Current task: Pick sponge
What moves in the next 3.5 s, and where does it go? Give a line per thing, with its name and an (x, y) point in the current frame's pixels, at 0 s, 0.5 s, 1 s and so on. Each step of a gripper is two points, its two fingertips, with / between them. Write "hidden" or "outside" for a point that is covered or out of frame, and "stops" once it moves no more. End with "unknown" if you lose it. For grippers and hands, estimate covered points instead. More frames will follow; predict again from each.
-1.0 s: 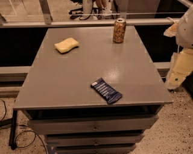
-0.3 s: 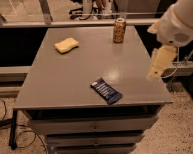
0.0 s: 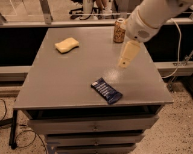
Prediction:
yellow sponge: (67, 45) (67, 45) (67, 45) (67, 45) (67, 45) (67, 45) (68, 44) (66, 38)
robot gripper: (121, 67)/(121, 59) (94, 61)/(96, 53) (90, 60)/(92, 52) (70, 53)/(73, 45) (63, 52)/(66, 44) (62, 53)/(65, 45) (65, 51)/(65, 45) (64, 45)/(65, 38)

